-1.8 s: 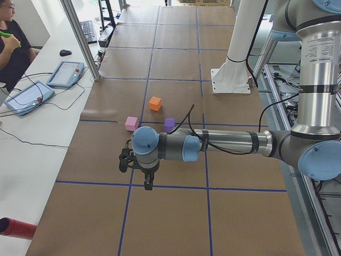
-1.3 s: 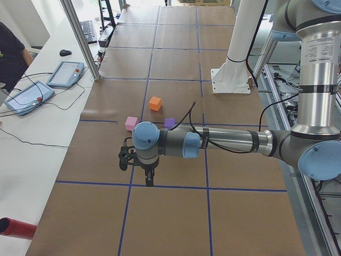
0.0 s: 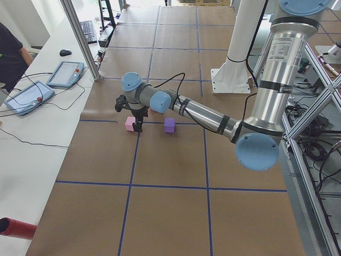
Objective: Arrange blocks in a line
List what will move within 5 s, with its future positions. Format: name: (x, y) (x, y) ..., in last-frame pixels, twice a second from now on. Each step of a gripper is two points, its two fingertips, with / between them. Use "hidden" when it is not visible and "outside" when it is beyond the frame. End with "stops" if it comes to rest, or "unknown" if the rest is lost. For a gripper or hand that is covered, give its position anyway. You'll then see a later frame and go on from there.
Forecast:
orange block: hidden hidden (155, 103) (155, 103) (155, 103) (155, 103) (155, 103) (154, 101) (153, 100) (152, 104) (150, 112)
robot's left gripper: (140, 132)/(146, 119) (142, 111)/(148, 99) (149, 104)/(155, 94) (153, 104)/(159, 95) (153, 106)/(159, 97) (153, 107)/(159, 98) (153, 108)/(158, 99) (155, 109)/(160, 100) (152, 104)/(155, 98) (142, 108)/(146, 102) (148, 123)/(151, 116)

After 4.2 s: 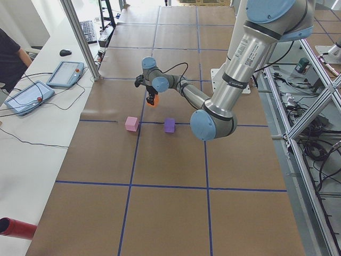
orange block: (153, 100) (151, 107) (150, 115) (148, 123) stops
robot's left gripper: (147, 102)/(151, 96) (144, 116)/(148, 110) (149, 125)/(152, 118) (149, 129)/(151, 121) (151, 129)/(153, 122) (152, 129)/(154, 121) (151, 129)/(153, 121) (151, 129)/(153, 122) (151, 129)/(153, 122) (151, 130)/(153, 122) (150, 130)/(153, 119)

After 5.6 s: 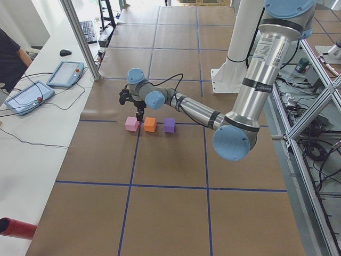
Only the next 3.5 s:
robot's left gripper: (142, 121)/(145, 109) (137, 126)/(138, 113) (135, 146)/(138, 131) (136, 166)/(140, 149) (143, 181)/(147, 162) (150, 191)/(154, 171) stops

